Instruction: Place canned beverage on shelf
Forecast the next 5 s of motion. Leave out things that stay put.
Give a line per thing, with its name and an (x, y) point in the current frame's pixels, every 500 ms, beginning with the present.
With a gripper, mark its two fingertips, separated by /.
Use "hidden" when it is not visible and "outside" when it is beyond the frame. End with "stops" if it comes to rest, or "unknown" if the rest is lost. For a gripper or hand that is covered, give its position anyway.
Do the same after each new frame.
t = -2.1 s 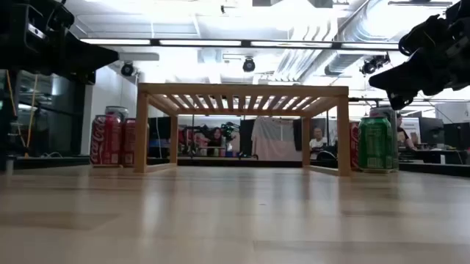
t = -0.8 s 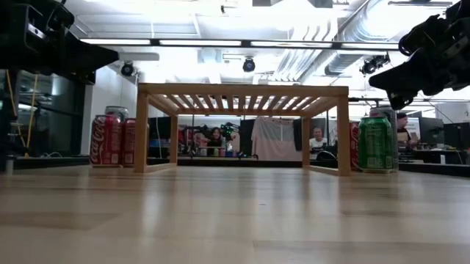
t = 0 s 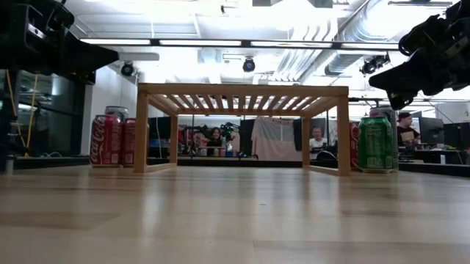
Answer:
robot's right gripper: (369, 83)/(369, 83) (369, 83)/(369, 83) (369, 83)/(369, 83) (373, 1)/(373, 1) (337, 5)/(342, 13) (361, 70)/(391, 72) (368, 105)/(398, 103) (371, 111)/(402, 109) (369, 113)/(399, 111) (369, 120)/(398, 117) (377, 116)/(398, 113)

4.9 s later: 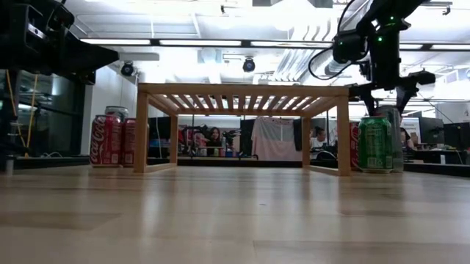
slim silver Diet Coke can: (389, 139) (366, 103) (343, 68) (314, 53) (299, 67) (297, 72) (296, 77) stops
robot's right gripper: (376, 119)/(398, 116) (369, 88)/(389, 84) (349, 39)/(365, 40) (301, 33)/(313, 36) (291, 52)/(303, 53) (290, 55)/(301, 59) (288, 63)/(300, 66) (289, 64)/(303, 67) (287, 62)/(302, 66) (285, 26)/(299, 35) outside/(311, 2)

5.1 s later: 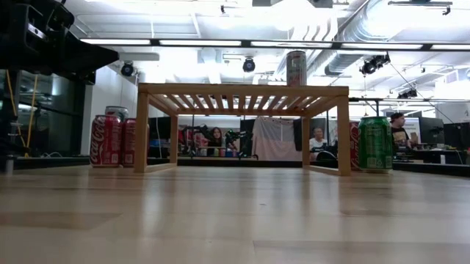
slim silver can with green and orange print: (116, 136) (116, 136) (116, 136) (116, 136) (116, 136) (116, 136) (116, 136) (116, 136) (115, 134) (119, 110) (149, 51)
robot's left gripper: (120, 58)/(120, 58) (120, 57)/(120, 57) (115, 10)/(115, 10) (128, 4)/outside (134, 43)/(152, 32) (100, 88)/(127, 88) (101, 101)/(129, 102) (101, 115)/(128, 117) (104, 119)/(126, 121) (104, 96)/(123, 95) (138, 32)/(153, 25)
robot's right gripper: outside/(316, 2) outside/(321, 16) outside/(298, 17) outside/(296, 16) outside/(296, 16) outside/(297, 16) outside/(299, 21) outside/(298, 21) outside/(298, 21) outside/(298, 21) outside/(294, 9)

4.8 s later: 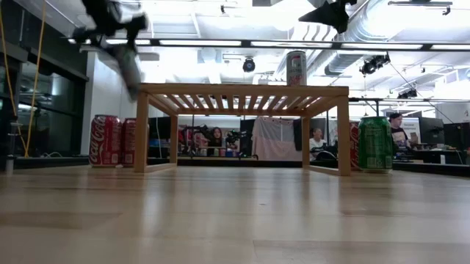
slim silver can with green and orange print: (128, 72) (189, 9) (217, 27) (245, 46) (253, 56) (258, 56) (266, 57) stops
robot's left gripper: (121, 55)/(137, 51) outside (237, 16)/(247, 4) (253, 36)/(262, 27) (248, 43)/(258, 35) (253, 39)/(265, 28) (252, 39)/(265, 27) (257, 26)/(261, 14) (266, 38)/(265, 24) (269, 35)/(266, 21) (269, 32)/(267, 18)
robot's right gripper: outside/(297, 19) outside outside outside stops

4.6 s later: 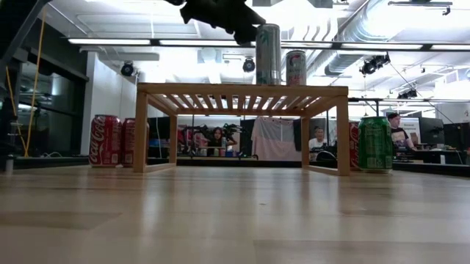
slim silver can with green and orange print: (269, 56) (269, 56) (269, 55) (269, 55) (269, 56) (271, 55) (288, 53) (300, 67) (292, 70) stops
robot's left gripper: (269, 36)/(266, 22) (267, 34)/(265, 19) (271, 34)/(268, 17) (272, 38)/(271, 23) (278, 42)/(277, 31) (270, 43)/(278, 32) (284, 30)/(297, 20) (294, 46)/(308, 37) (287, 54)/(299, 46) (288, 55)/(302, 45) (288, 53)/(304, 42)
robot's right gripper: outside outside outside outside outside outside/(304, 7) outside/(326, 8) outside/(332, 2) stops

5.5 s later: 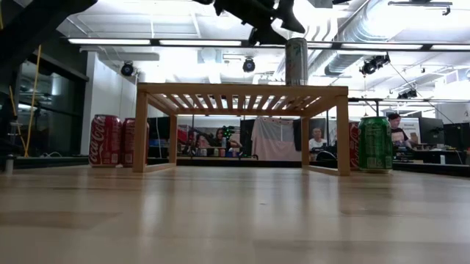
robot's left gripper: (288, 42)/(304, 31) (267, 21)/(281, 10) outside outside outside outside outside outside outside stops
robot's right gripper: outside/(332, 3) outside/(332, 4) outside/(333, 7) (324, 5)/(338, 19) (307, 52)/(325, 60) (289, 60)/(310, 64) (288, 64)/(311, 66) (288, 66)/(310, 69) (294, 62)/(308, 63) (294, 59)/(303, 63) (296, 61)/(302, 66)

